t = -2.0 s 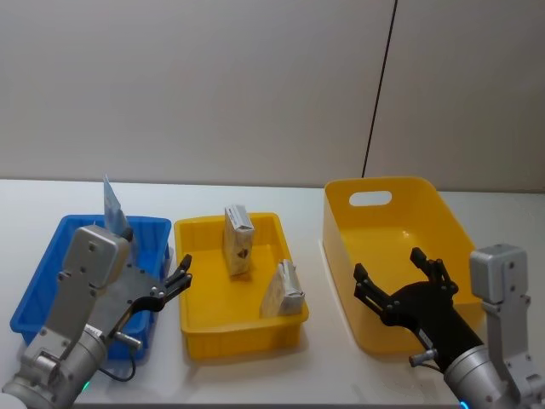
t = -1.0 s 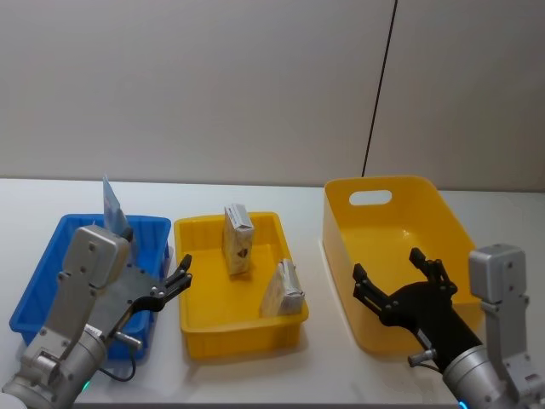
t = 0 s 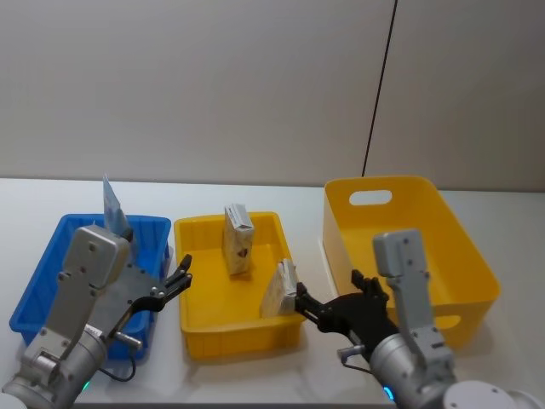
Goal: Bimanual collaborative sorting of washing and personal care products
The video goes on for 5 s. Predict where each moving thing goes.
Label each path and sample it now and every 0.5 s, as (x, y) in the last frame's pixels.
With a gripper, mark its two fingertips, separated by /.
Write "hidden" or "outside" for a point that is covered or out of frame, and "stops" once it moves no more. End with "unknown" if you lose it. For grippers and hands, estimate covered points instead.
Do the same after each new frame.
white wrapped packet: (282, 294) (282, 294) (282, 294) (282, 294) (271, 295) (270, 283) (270, 272) (288, 247) (330, 216) (359, 223) (378, 256)
robot's right gripper: (298, 287)/(351, 273) (275, 292)/(326, 279) (264, 291)/(314, 279) (252, 290)/(301, 277) (253, 289)/(285, 280) (261, 290)/(278, 285) (256, 272)/(274, 267) (260, 233)/(279, 227) (308, 197)/(327, 193) (367, 200)/(387, 197) (387, 218)/(408, 214)

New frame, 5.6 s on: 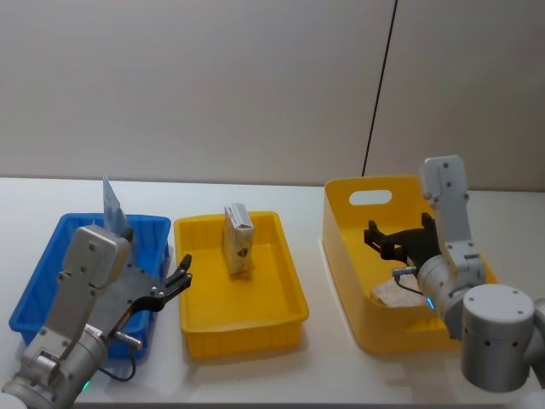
pale blue refill pouch: (99, 279) (99, 279) (99, 279) (99, 279) (99, 279) (99, 279) (99, 279) (100, 279) (102, 279) (106, 271) (111, 265)
robot's left gripper: (132, 232)/(187, 260) (127, 232)/(182, 259) (83, 230)/(142, 251) (40, 246)/(102, 258) (43, 258)/(102, 268) (54, 256)/(110, 266) (68, 257)/(114, 265) (87, 261)/(106, 264) (93, 263)/(102, 264) (96, 254)/(105, 256) (105, 245)/(114, 248)
robot's right gripper: (371, 223)/(420, 214) (363, 218)/(416, 208) stops

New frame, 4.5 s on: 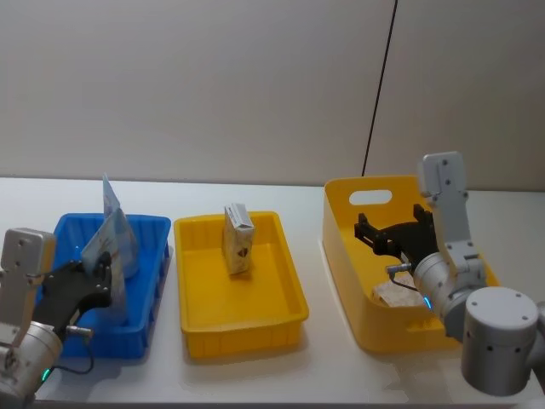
pale blue refill pouch: (106, 271) (111, 265) (114, 261) (112, 264) (108, 270) (107, 273) (107, 273) (112, 267) (115, 264) (114, 272) (113, 275)
robot's left gripper: (96, 254)/(105, 256) (105, 245)/(114, 248) (114, 241)/(122, 246) (108, 237)/(117, 242) (108, 236)/(117, 241) (110, 239)/(119, 243) (110, 240)/(119, 245) (114, 236)/(123, 241) (122, 199)/(131, 204) (112, 174)/(122, 179) (116, 164)/(126, 168)

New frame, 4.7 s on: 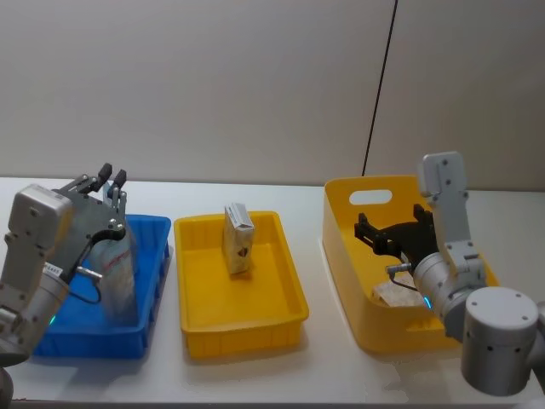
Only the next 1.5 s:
robot's left gripper: (112, 169)/(121, 174) (118, 162)/(128, 166) (124, 172)/(134, 177) (141, 211)/(151, 215)
robot's right gripper: (361, 216)/(413, 206) (361, 216)/(413, 206) (361, 224)/(414, 213) (360, 243)/(413, 230)

